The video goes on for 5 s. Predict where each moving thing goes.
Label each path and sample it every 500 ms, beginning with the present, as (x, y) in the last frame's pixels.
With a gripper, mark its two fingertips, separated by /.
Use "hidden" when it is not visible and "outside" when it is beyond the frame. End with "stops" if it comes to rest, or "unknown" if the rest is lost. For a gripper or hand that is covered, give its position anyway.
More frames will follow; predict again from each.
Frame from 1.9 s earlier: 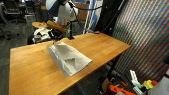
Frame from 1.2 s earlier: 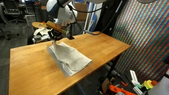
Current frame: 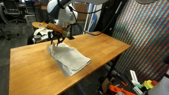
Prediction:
gripper: (57, 46)/(52, 44) (61, 38)/(51, 34) (61, 39)/(52, 37) (66, 43)/(57, 44) (66, 43)/(57, 44) (67, 45)/(60, 45) (69, 45)/(61, 45) (72, 43)/(65, 43) (74, 43)/(67, 42) (75, 42)/(69, 41) (75, 36)/(68, 35)

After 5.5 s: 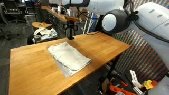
gripper: (75, 35)/(66, 34) (73, 35)/(65, 35) (77, 37)/(70, 37) (83, 38)/(77, 37) (85, 39)/(80, 39) (85, 44)/(79, 45) (85, 48)/(79, 50) (87, 49)/(81, 51) (85, 53)/(80, 57) (82, 58)/(76, 63) (77, 61)/(71, 68)

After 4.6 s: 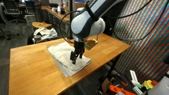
gripper: (80, 58)/(74, 64) (77, 62)/(70, 68) (75, 66)/(70, 71) (75, 69)/(75, 70) (77, 69)/(77, 70) (73, 69)/(73, 69) (73, 68)/(69, 72) (71, 54)/(63, 60) (68, 41)/(60, 47) (64, 39)/(57, 44) (65, 41)/(59, 46)

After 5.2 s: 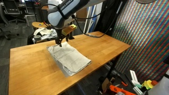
gripper: (67, 41)/(61, 46) (69, 43)/(64, 48) (67, 46)/(62, 50) (66, 47)/(60, 50) (65, 46)/(59, 49) (65, 44)/(59, 47) (66, 43)/(60, 46) (68, 42)/(62, 45) (70, 41)/(64, 44) (77, 38)/(72, 41) (80, 41)/(75, 44)

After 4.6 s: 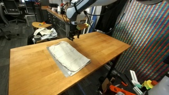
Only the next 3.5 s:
gripper: (78, 38)/(73, 41) (80, 41)/(75, 45) (81, 48)/(76, 53) (79, 52)/(73, 58) (72, 47)/(64, 53) (66, 45)/(56, 51) stops

